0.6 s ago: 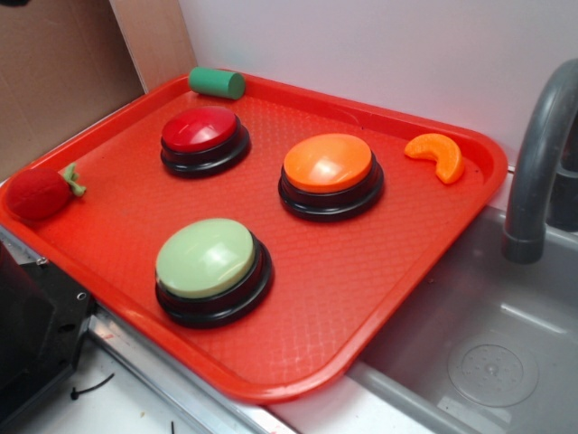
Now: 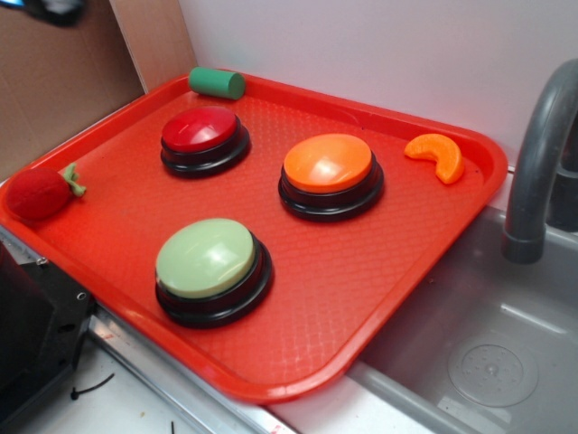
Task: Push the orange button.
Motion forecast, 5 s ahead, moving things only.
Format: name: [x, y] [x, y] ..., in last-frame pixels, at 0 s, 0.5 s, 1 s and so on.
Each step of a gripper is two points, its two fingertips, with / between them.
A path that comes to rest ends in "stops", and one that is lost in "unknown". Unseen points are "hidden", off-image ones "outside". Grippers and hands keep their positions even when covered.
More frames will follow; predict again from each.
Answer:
robot's right gripper: [54, 26]/[93, 43] [208, 78]/[241, 103] [233, 77]/[268, 104] [320, 119]/[360, 150] [338, 147]/[377, 180] [329, 145]/[367, 181] [329, 108]/[368, 144] [335, 150]/[369, 189] [330, 151]/[364, 189] [329, 126]/[364, 167] [323, 95]/[359, 137]

